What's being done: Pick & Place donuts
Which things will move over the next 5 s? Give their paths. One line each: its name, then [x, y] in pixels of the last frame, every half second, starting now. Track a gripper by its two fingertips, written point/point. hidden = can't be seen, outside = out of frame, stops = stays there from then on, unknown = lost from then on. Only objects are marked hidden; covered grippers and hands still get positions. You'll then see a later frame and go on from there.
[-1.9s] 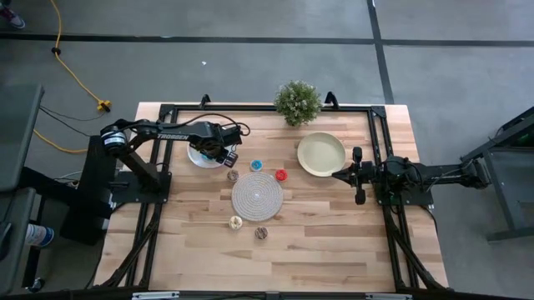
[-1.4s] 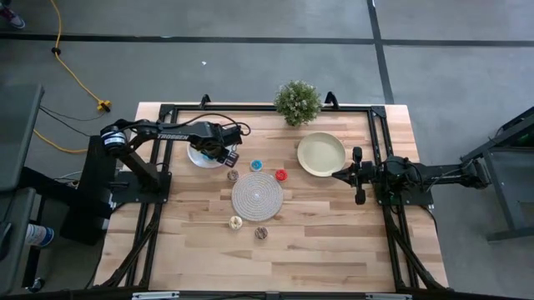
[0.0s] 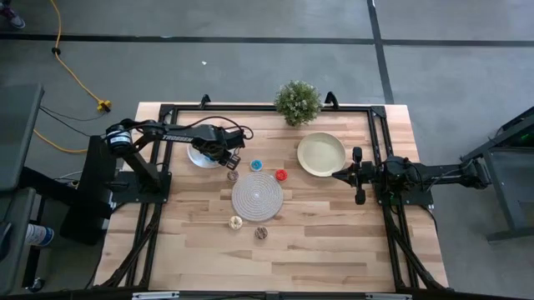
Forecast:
robot's left gripper: [218, 154]/[223, 158] [216, 153]/[226, 159] [217, 152]/[227, 159] [218, 150]/[228, 157] [222, 150]/[230, 159] [218, 168]/[222, 180] [211, 205]/[211, 220] [226, 219]/[226, 233] [232, 214]/[231, 228] [235, 215]/[232, 229] [236, 211]/[233, 225]

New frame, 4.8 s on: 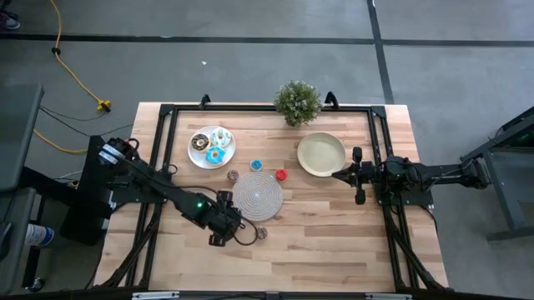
robot's left gripper: [235, 213]/[232, 227] [236, 215]/[233, 229] [238, 218]/[234, 232] [239, 217]/[236, 231] [239, 216]/[237, 230] [239, 217]/[238, 229] [241, 219]/[240, 230] [257, 201]/[257, 213] [286, 165]/[286, 177] [301, 151]/[302, 162] [308, 152]/[308, 162]

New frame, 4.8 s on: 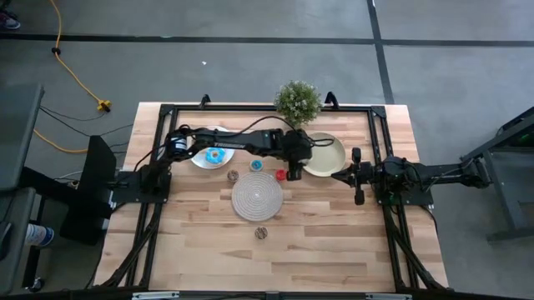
robot's left gripper: [306, 153]/[306, 163] [308, 149]/[309, 159] [311, 147]/[313, 157] [308, 149]/[310, 159] [309, 148]/[311, 161] [308, 140]/[310, 153] [298, 136]/[300, 147] [277, 153]/[277, 153] [262, 167]/[262, 167] [234, 167]/[234, 167] [212, 169]/[212, 169]

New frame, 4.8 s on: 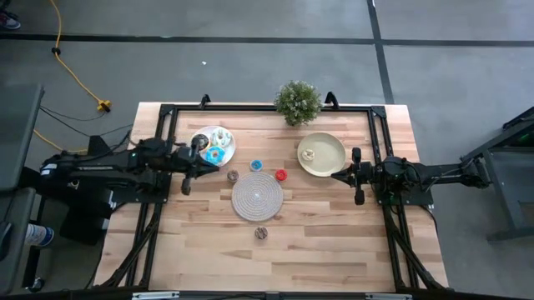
robot's left gripper: [219, 169]/[219, 169] [202, 166]/[202, 166] [200, 162]/[200, 162] [207, 170]/[207, 170] [211, 176]/[211, 176] stops

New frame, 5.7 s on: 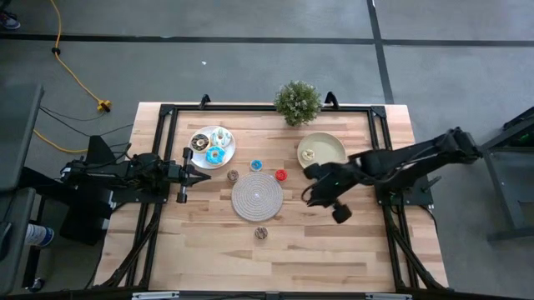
robot's right gripper: [308, 206]/[307, 205] [287, 213]/[287, 213] [276, 225]/[278, 219] [269, 238]/[275, 223] [267, 238]/[268, 219] [266, 246]/[265, 227] [264, 243]/[264, 225] stops

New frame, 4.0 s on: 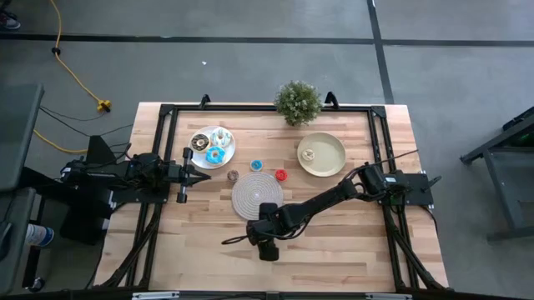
robot's right gripper: [260, 245]/[260, 227] [262, 243]/[262, 225] [262, 242]/[262, 226] [262, 240]/[262, 228] [262, 242]/[262, 230] [265, 234]/[265, 223] [282, 206]/[284, 195] [311, 186]/[315, 178] [320, 164]/[325, 157] [315, 148]/[322, 143] [310, 146]/[318, 142]

